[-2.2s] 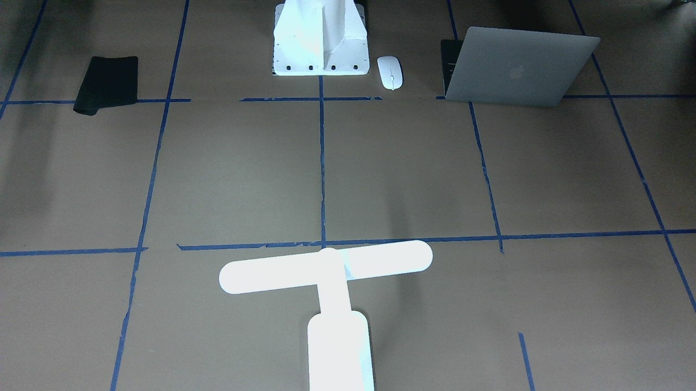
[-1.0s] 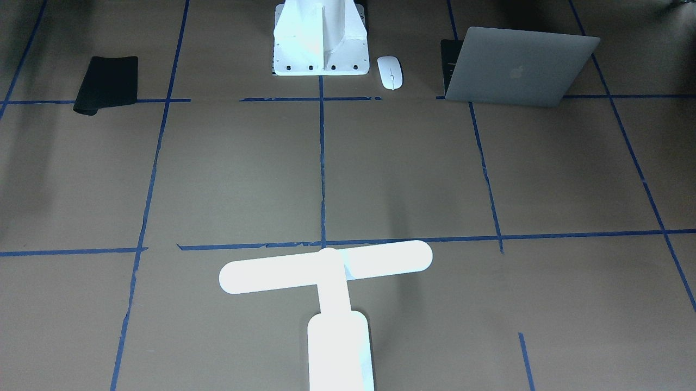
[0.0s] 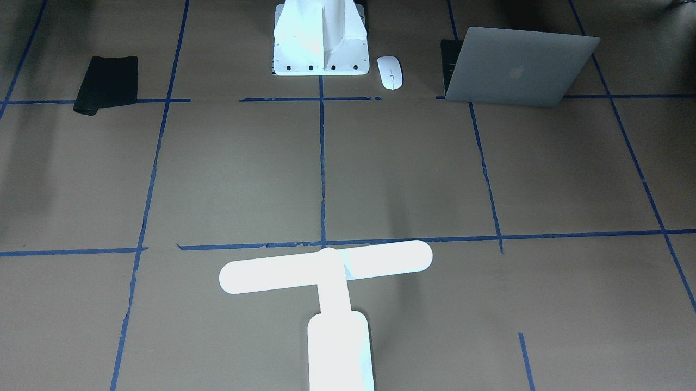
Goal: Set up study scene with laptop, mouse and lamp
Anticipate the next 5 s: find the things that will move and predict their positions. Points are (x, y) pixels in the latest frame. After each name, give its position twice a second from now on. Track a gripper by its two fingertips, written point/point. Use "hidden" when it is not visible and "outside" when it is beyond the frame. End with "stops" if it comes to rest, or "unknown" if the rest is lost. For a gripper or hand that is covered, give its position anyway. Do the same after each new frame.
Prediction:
robot's left gripper: outside (683, 91)/(650, 83) (616, 52)/(587, 58) (565, 29)/(538, 40) (544, 22)/(525, 39) (531, 17)/(514, 38) (534, 17)/(520, 42) (537, 16)/(528, 44) (537, 21)/(530, 49) (527, 24)/(520, 51) (519, 44)/(518, 50)

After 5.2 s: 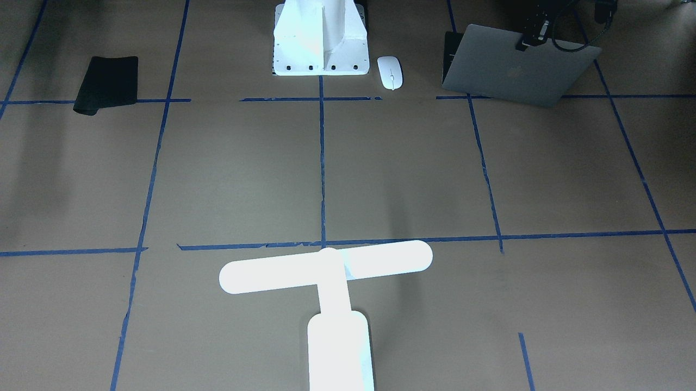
grey laptop: (514, 65) (498, 102) (482, 138) (455, 166) (404, 176) (372, 188) (357, 198) stops
robot's left gripper: (520, 48)/(520, 52) (542, 67)/(542, 68) (515, 114)/(516, 115) (454, 143)/(454, 144) (391, 154)/(391, 156) (358, 170)/(358, 172) (349, 185)/(349, 187) (350, 190)/(350, 191) (351, 192)/(351, 194) (355, 199)/(356, 209) (361, 193)/(366, 222)

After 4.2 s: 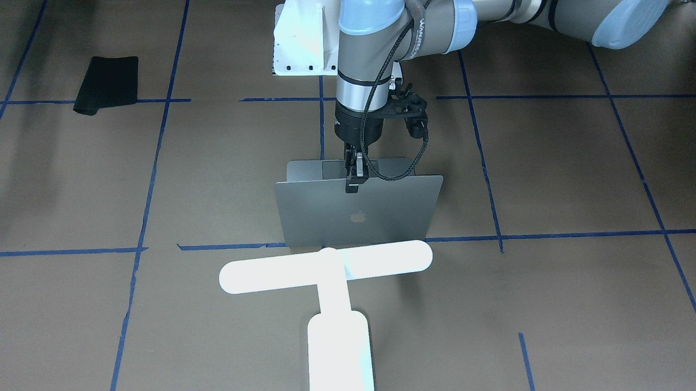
black mouse pad: (108, 85) (108, 85) (108, 85) (108, 85) (108, 85) (108, 85) (109, 84) (110, 84) (118, 85) (138, 95) (176, 128)
robot's left gripper: (351, 193)/(352, 197) (359, 202)/(361, 215) (360, 187)/(365, 221) (371, 153)/(371, 187) (395, 129)/(390, 160) (421, 110)/(405, 136) (420, 100)/(403, 124) (417, 96)/(399, 119) (417, 96)/(399, 119) (416, 87)/(396, 107) (424, 62)/(396, 76)
robot's right gripper: outside outside outside outside (36, 120)/(2, 120) (80, 117)/(50, 111) (92, 108)/(62, 101) (91, 102)/(73, 99) (89, 99)/(89, 99) (120, 111)/(120, 111) (153, 144)/(152, 144)

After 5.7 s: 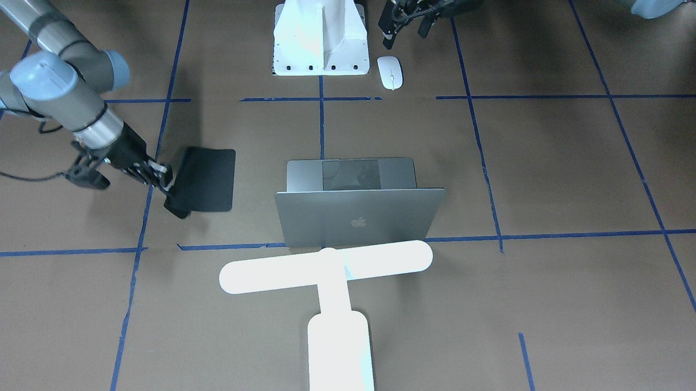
black mouse pad: (202, 180) (210, 196) (217, 211) (220, 216) stops
robot's left gripper: (422, 33)/(387, 41) (424, 31)/(387, 36) (419, 36)/(383, 38) (410, 54)/(375, 50) (405, 72)/(372, 70) (407, 73)/(376, 73) (404, 76)/(373, 76) (405, 75)/(374, 76) (403, 74)/(375, 75) (402, 72)/(376, 72) (397, 73)/(377, 73)
robot's right gripper: (180, 214)/(179, 213) (189, 230)/(188, 230) (199, 230)/(182, 227) (195, 219)/(167, 214) (183, 208)/(155, 204) (181, 203)/(154, 200) (178, 197)/(150, 194) (175, 196)/(148, 193) (174, 195)/(147, 192) (170, 194)/(143, 191) (169, 193)/(141, 190)

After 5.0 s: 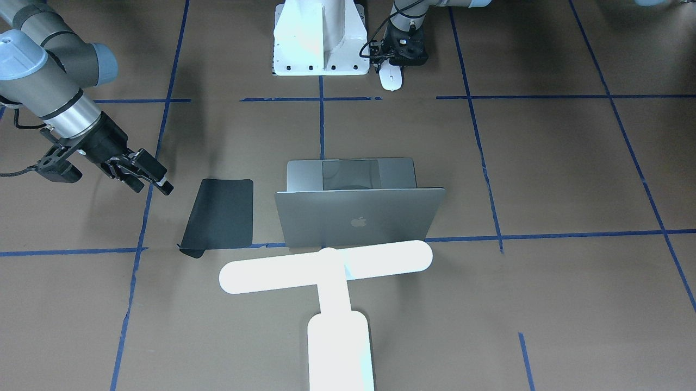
white computer mouse: (389, 74) (369, 81) (346, 92) (317, 109) (265, 142) (238, 166) (225, 185) (216, 201) (217, 210) (219, 219) (219, 219)
robot's left gripper: (397, 73)/(376, 73) (378, 82)/(356, 80) (356, 95)/(333, 90) (322, 117)/(297, 111) (275, 144)/(250, 139) (239, 175)/(212, 170) (227, 190)/(200, 186) (231, 206)/(204, 202) (236, 213)/(209, 210) (234, 212)/(201, 208) (223, 208)/(180, 202)
robot's right gripper: (168, 193)/(141, 190) (151, 192)/(125, 188) (130, 195)/(104, 190) (97, 196)/(69, 192) (64, 194)/(33, 191) (48, 195)/(17, 191) (46, 198)/(16, 193) stops

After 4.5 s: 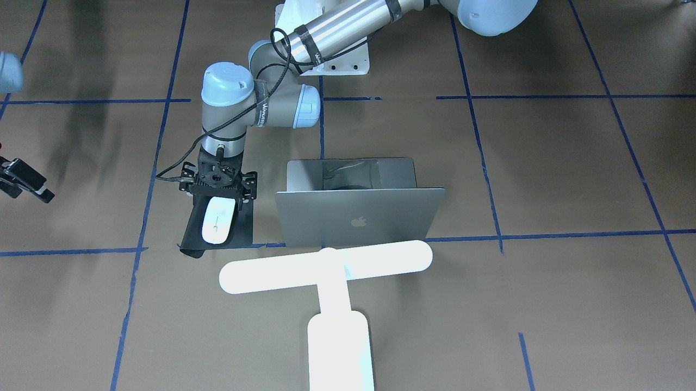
robot's left gripper: (234, 212)/(200, 208) (222, 207)/(179, 202) (214, 198)/(167, 192) (258, 180)/(212, 171) (334, 162)/(291, 151) (429, 162)/(387, 146) (551, 174)/(506, 157) (672, 175)/(619, 160) outside outside outside
robot's right gripper: (47, 199)/(17, 195) (42, 199)/(12, 194) (28, 197)/outside (6, 195)/outside outside outside outside outside outside outside outside

